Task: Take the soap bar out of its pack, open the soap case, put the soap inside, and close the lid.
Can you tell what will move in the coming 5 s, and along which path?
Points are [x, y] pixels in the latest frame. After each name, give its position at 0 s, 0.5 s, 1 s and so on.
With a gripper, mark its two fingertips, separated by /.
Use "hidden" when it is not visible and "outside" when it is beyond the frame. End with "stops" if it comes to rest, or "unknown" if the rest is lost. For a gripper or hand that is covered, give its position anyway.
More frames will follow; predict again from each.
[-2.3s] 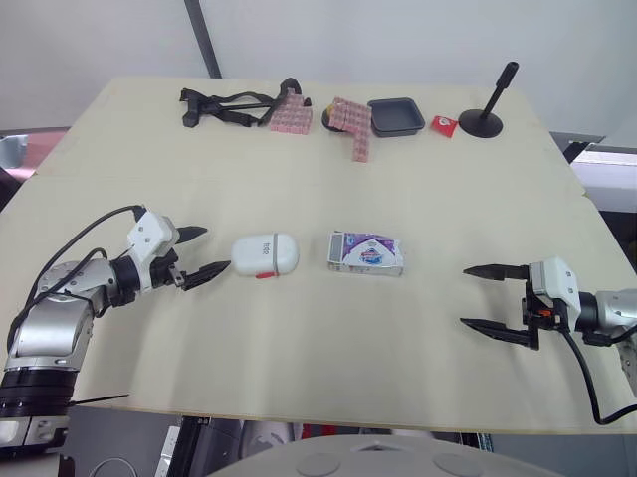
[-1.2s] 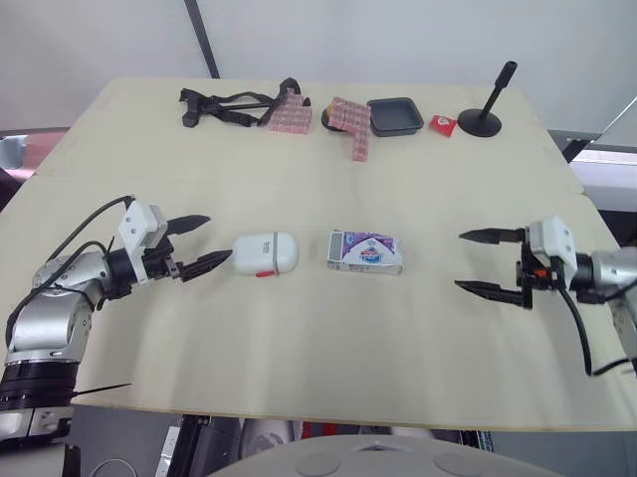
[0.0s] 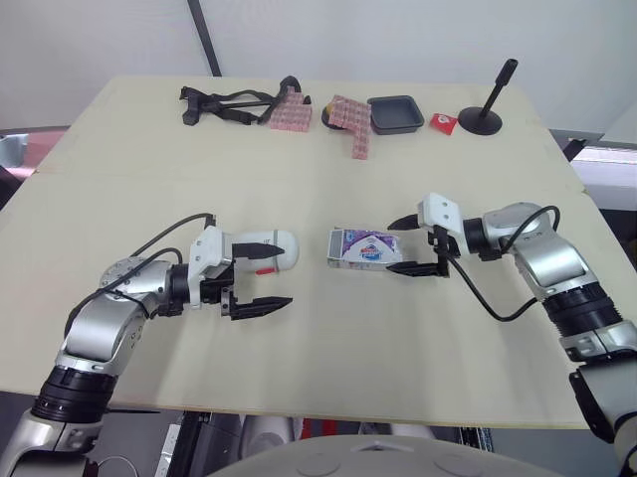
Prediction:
purple and white soap pack: [365, 251] [365, 249] [365, 246] [377, 246] [417, 247] [460, 249] [500, 210] [531, 218] [535, 223] stops
green soap bar: hidden hidden [351, 250] [361, 252] [381, 250] [388, 251] stops
left gripper: [286, 250]/[293, 299] [289, 252]/[297, 300] [289, 251]/[298, 300] [288, 250]/[298, 299] [287, 251]/[297, 299] [287, 249]/[296, 297] [288, 251]/[296, 300] [292, 250]/[300, 298] [293, 249]/[301, 297] [282, 244]/[289, 291] [269, 239]/[275, 283]
right gripper: [387, 228]/[385, 267] [387, 230]/[382, 265] [392, 232]/[383, 259] [405, 233]/[398, 257] [446, 233]/[438, 258] [493, 236]/[484, 262] [526, 218]/[509, 231] [547, 224]/[530, 237] [558, 222]/[520, 241] [526, 232]/[495, 261] [485, 247]/[467, 285]

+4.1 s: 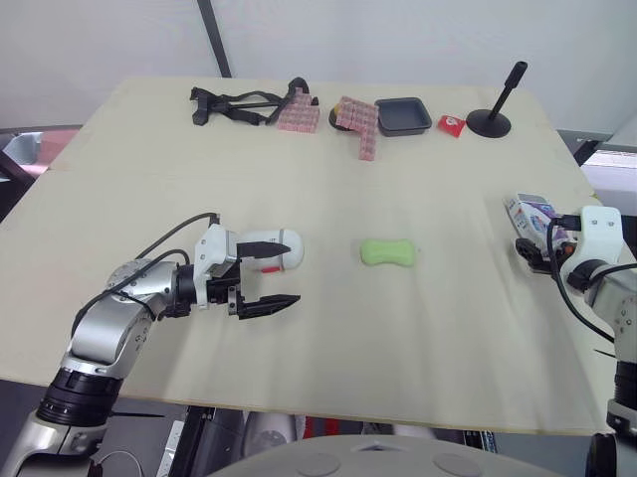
white soap case body: [257, 253] [257, 253] [257, 253] [257, 253] [259, 253] [262, 253] [263, 252] [263, 251] [263, 253] [279, 242] [313, 246]
white soap case lid: [289, 251] [289, 251] [289, 251] [289, 251] [291, 250] [294, 249] [295, 248] [295, 247] [295, 250] [313, 239] [352, 244]
left gripper: [293, 248]/[301, 297] [280, 243]/[286, 290] [267, 238]/[272, 282] [254, 233]/[258, 274] [258, 233]/[263, 275] [263, 234]/[268, 275] [265, 235]/[270, 274] [265, 235]/[270, 273] [265, 236]/[269, 275] [281, 221]/[285, 266] [319, 220]/[321, 271]
right gripper: [559, 221]/[517, 241] [518, 235]/[489, 266] [477, 250]/[462, 290] [436, 264]/[434, 314] [437, 264]/[434, 314] [438, 264]/[435, 314] [439, 264]/[435, 313] [439, 264]/[436, 314] [437, 256]/[434, 305] [418, 232]/[414, 272] [386, 232]/[375, 252]

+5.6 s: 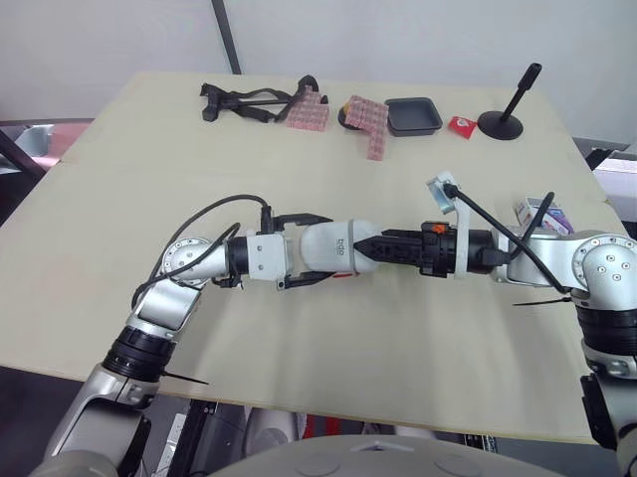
white soap case body: [326, 246] [327, 244] [328, 249] [329, 253] [329, 257] [328, 257] [327, 257] [315, 251] [301, 242] stops
white soap case lid: [367, 245] [366, 243] [405, 242] [443, 241] [474, 240] [474, 244] stops
grey ribbed soap tray: hidden hidden hidden hidden [339, 257] [337, 257] [336, 257] [324, 251] [310, 243] [312, 244] [317, 246]
left gripper: [333, 220]/[335, 272] [333, 218]/[335, 270] [332, 222]/[335, 275] [331, 227]/[334, 279] [330, 231]/[333, 283] [328, 233]/[332, 284] [327, 233]/[331, 283] [314, 228]/[319, 276] [299, 223]/[303, 266] [296, 224]/[299, 263] [294, 225]/[296, 261]
right gripper: [374, 236]/[353, 245] [368, 240]/[357, 242] [407, 237]/[395, 242] [446, 235]/[433, 242] [478, 233]/[464, 245] [479, 233]/[470, 255] [477, 227]/[468, 262] [455, 248]/[449, 292] [429, 275]/[425, 327] [430, 274]/[422, 321] [431, 275]/[419, 318]

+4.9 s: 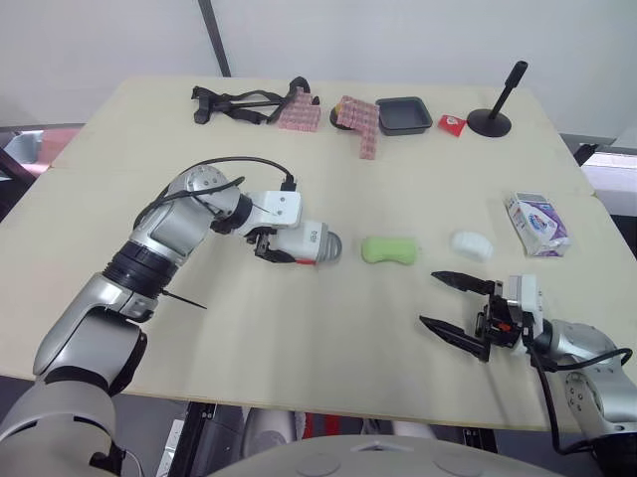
white soap case body: [301, 241] [298, 243] [285, 242] [272, 247] [272, 241] [266, 250] stops
grey ribbed soap tray: [315, 244] [328, 251] stops
left gripper: [295, 225]/[297, 260] [290, 228]/[292, 262] [278, 227]/[280, 261] [264, 231]/[266, 265] [266, 225]/[268, 261] [261, 234]/[263, 270] [263, 235]/[265, 272] [265, 236]/[268, 273] [267, 231]/[268, 275] [270, 228]/[269, 272] [274, 221]/[279, 264]

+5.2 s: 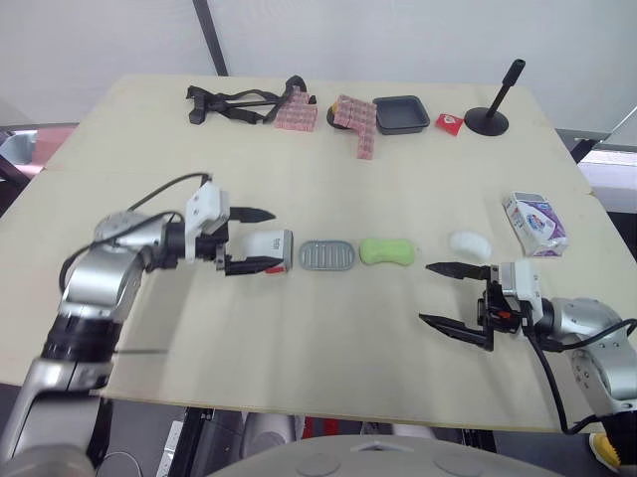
green soap bar: [388, 251] [387, 251] [385, 251] [383, 250] [383, 251] [382, 251] [381, 245] [356, 246] [326, 251] stops
left gripper: [276, 217]/[285, 260] [263, 239]/[274, 285] [250, 262]/[264, 309] [238, 284]/[254, 334] [244, 284]/[261, 333] [251, 283]/[268, 332] [255, 283]/[272, 331] [252, 277]/[271, 325] [249, 272]/[269, 318] [248, 263]/[268, 309] [247, 255]/[268, 300]
right gripper: [425, 266]/[418, 315] [406, 254]/[402, 300] [387, 241]/[386, 285] [367, 229]/[370, 269] [370, 232]/[371, 267] [373, 236]/[373, 265] [373, 232]/[372, 257] [348, 233]/[346, 258] [317, 238]/[315, 264] [321, 233]/[318, 265] [333, 224]/[330, 265]

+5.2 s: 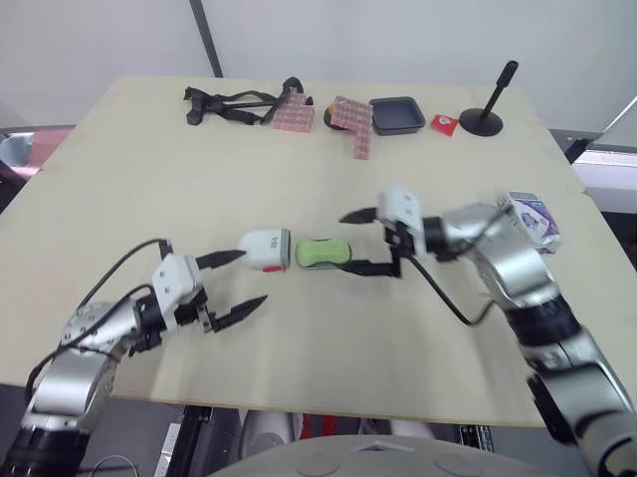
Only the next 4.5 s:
white soap case body: [265, 250] [265, 250] [265, 250] [265, 250] [265, 250] [265, 248] [265, 256] [271, 269] [279, 282] [281, 284]
left gripper: [247, 251]/[268, 296] [245, 225]/[258, 267] [251, 223]/[252, 265] [259, 228]/[256, 269] [265, 230]/[263, 270] [264, 230]/[264, 268] [264, 236]/[263, 277] [269, 248]/[268, 291] [276, 261]/[275, 307] [278, 263]/[277, 309]
right gripper: [338, 221]/[334, 265] [396, 262]/[382, 306] [414, 272]/[396, 316] [416, 272]/[400, 317] [417, 269]/[400, 316] [418, 269]/[402, 315] [383, 239]/[374, 287] [350, 224]/[347, 270] [324, 226]/[324, 265] [315, 232]/[316, 271]

